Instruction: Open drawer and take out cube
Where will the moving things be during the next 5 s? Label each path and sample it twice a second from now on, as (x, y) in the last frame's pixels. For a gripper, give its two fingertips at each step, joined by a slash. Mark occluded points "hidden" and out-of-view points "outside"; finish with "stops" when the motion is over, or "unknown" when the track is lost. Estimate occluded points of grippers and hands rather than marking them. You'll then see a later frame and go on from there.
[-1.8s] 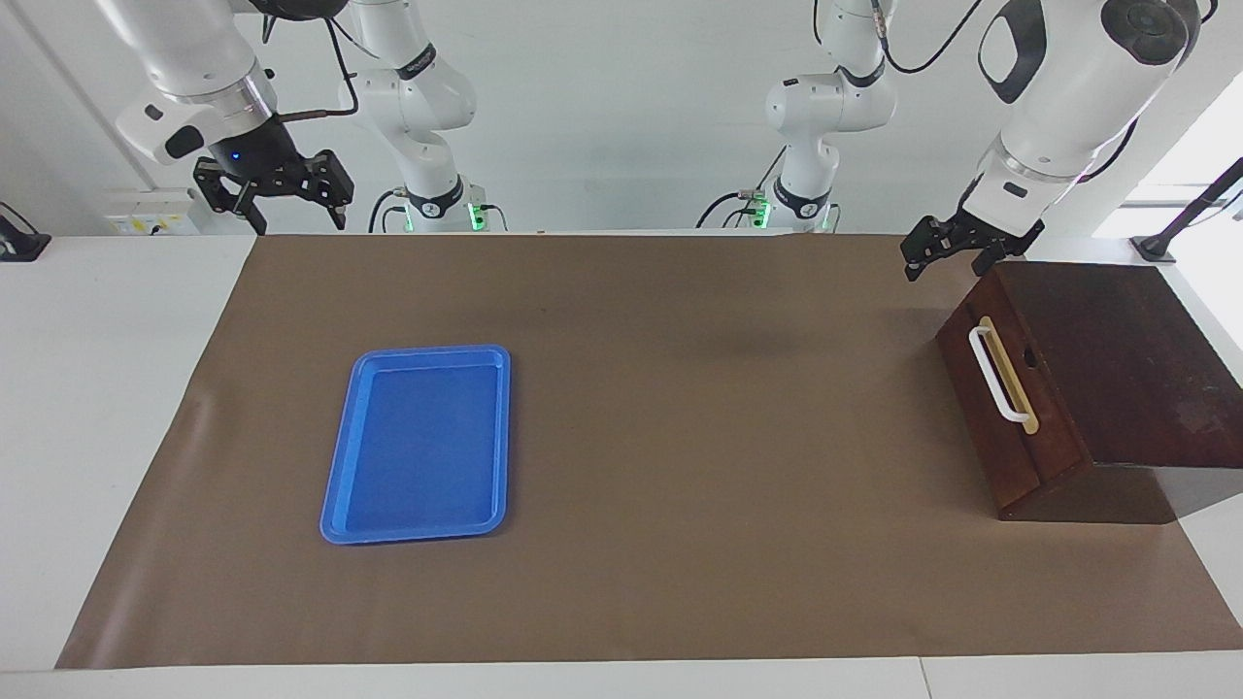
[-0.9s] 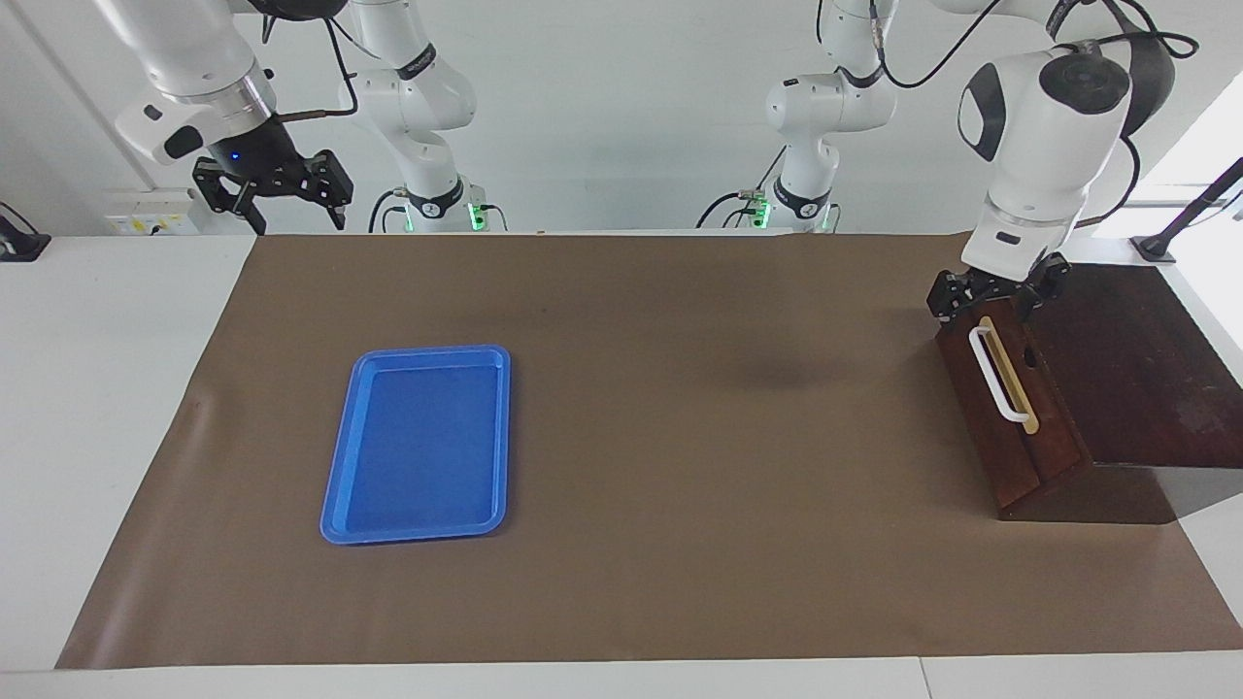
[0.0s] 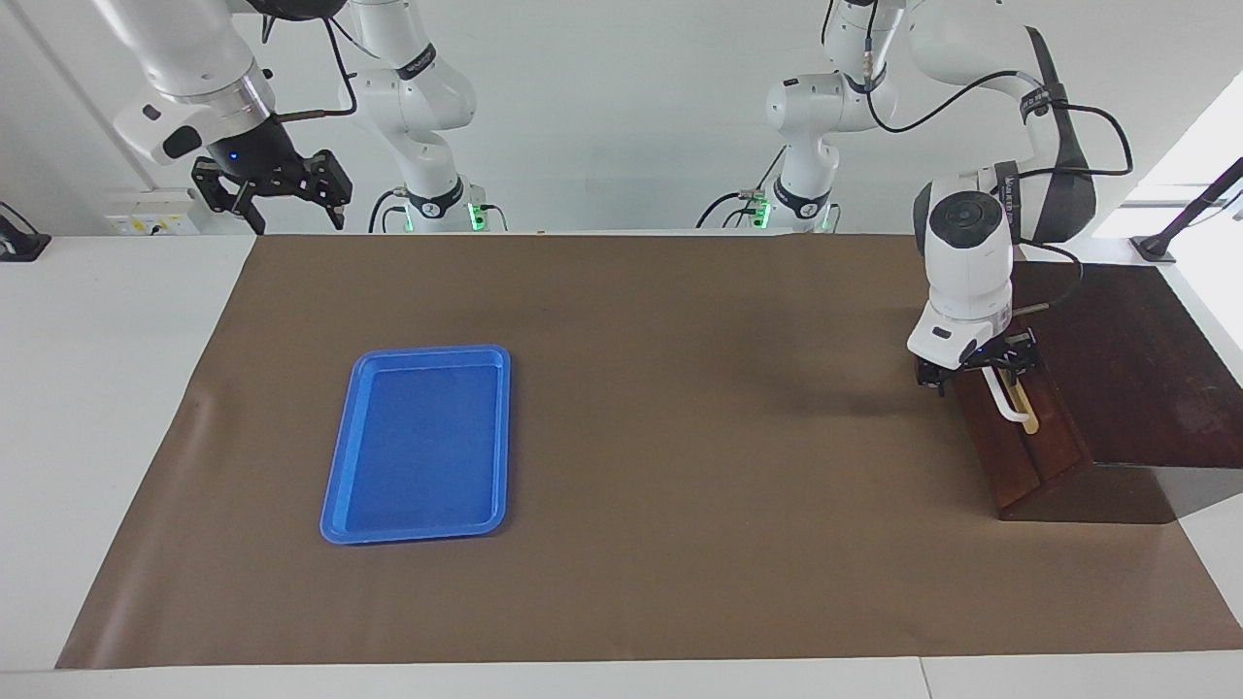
wooden drawer with white handle: (1066, 381) (1059, 381) (1008, 382) (976, 382) stops
yellow cube: hidden hidden (965, 357) (964, 358) (963, 359) (963, 359) (963, 359) (963, 359) (963, 359) (967, 359) (918, 339)
robot's left gripper: (946, 391)/(1011, 380) (939, 400)/(1001, 388) (879, 411)/(937, 396) (844, 406)/(901, 392) (847, 402)/(905, 385) (956, 373)/(1005, 342) (991, 380)/(1003, 335) (990, 378)/(988, 331) (984, 387)/(979, 342) (987, 382)/(983, 355) (949, 355)/(941, 324)
robot's right gripper: (264, 229)/(337, 225) (264, 229)/(337, 225) (264, 229)/(337, 225) (264, 229)/(337, 225) (264, 229)/(337, 225) (264, 229)/(337, 225) (264, 229)/(337, 225) (264, 229)/(337, 225) (266, 227)/(339, 223) (277, 229)/(350, 221) (312, 245)/(383, 222)

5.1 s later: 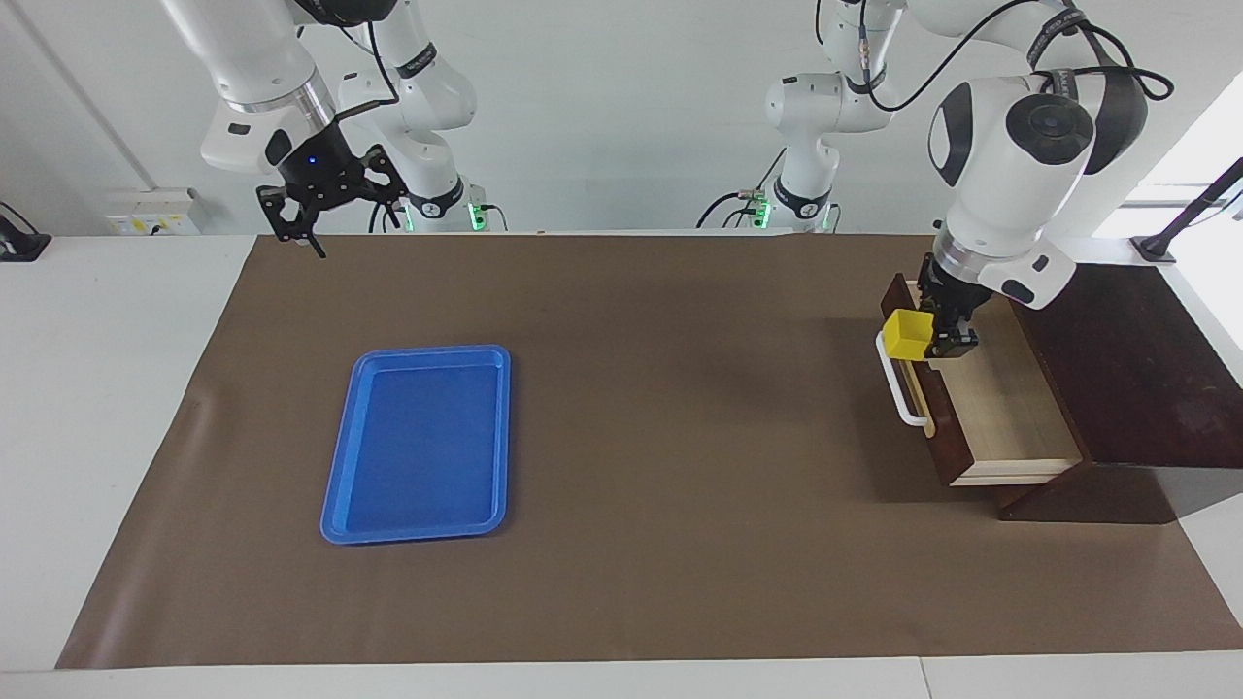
yellow cube: (907, 334) (775, 316) (704, 293) (708, 294) (711, 296) (710, 297) (709, 297) (704, 294) (700, 292) stops
robot's left gripper: (928, 353)/(918, 322) (800, 334)/(787, 305) (728, 311)/(718, 283) (735, 313)/(725, 285) (736, 314)/(724, 286) (734, 314)/(723, 287) (733, 314)/(722, 287) (727, 308)/(717, 281) stops
robot's right gripper: (329, 254)/(397, 226) (402, 295)/(448, 247) (518, 302)/(541, 252) (579, 303)/(586, 258) (633, 310)/(637, 267) (661, 296)/(663, 254) (678, 298)/(676, 258) (677, 314)/(674, 271) (689, 305)/(683, 263) (693, 303)/(688, 263) (696, 304)/(693, 277)

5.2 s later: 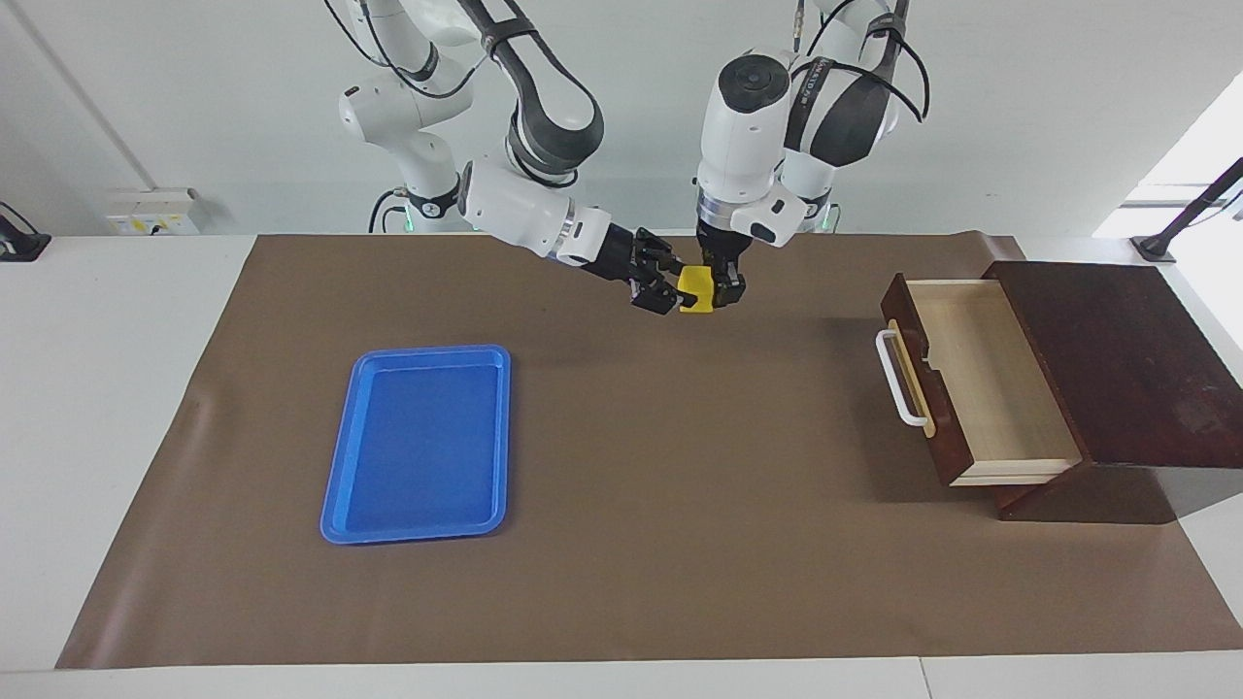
wooden drawer with white handle: (975, 382) (975, 382) (975, 382) (975, 382) (983, 382) (1023, 382) (1066, 382) stops
yellow cube: (695, 289) (700, 293) (704, 294) (645, 316) (538, 345) (469, 366) (462, 381) (460, 389) stops
robot's left gripper: (720, 306)/(711, 279) (725, 308)/(713, 275) (786, 331)/(762, 285) (832, 369)/(806, 325) (920, 391)/(896, 347) (984, 391)/(959, 348) (1036, 379)/(1009, 335) (943, 304)/(970, 263) (910, 281)/(962, 255) (902, 279)/(958, 260) (891, 277)/(949, 261)
robot's right gripper: (697, 303)/(694, 277) (702, 300)/(699, 276) (707, 296)/(704, 272) (664, 320)/(663, 293) (524, 349)/(526, 320) (459, 381)/(460, 357) (461, 387)/(461, 365) (461, 391)/(461, 370) (453, 400)/(452, 365) (456, 402)/(456, 360) (441, 369)/(459, 314)

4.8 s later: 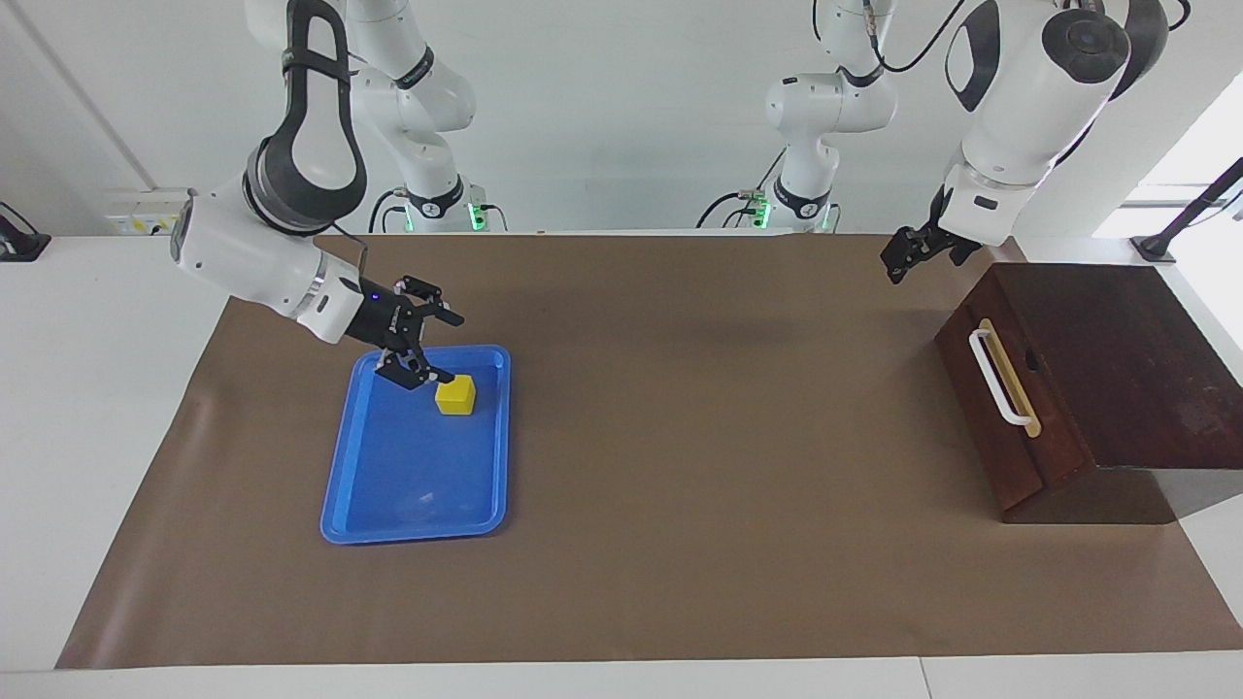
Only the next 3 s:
robot's right gripper: (453, 379)/(462, 326) (397, 351)/(436, 299) (337, 298)/(398, 264) (293, 234)/(363, 230) (279, 226)/(353, 229) (261, 250)/(334, 251) (274, 248)/(345, 248)

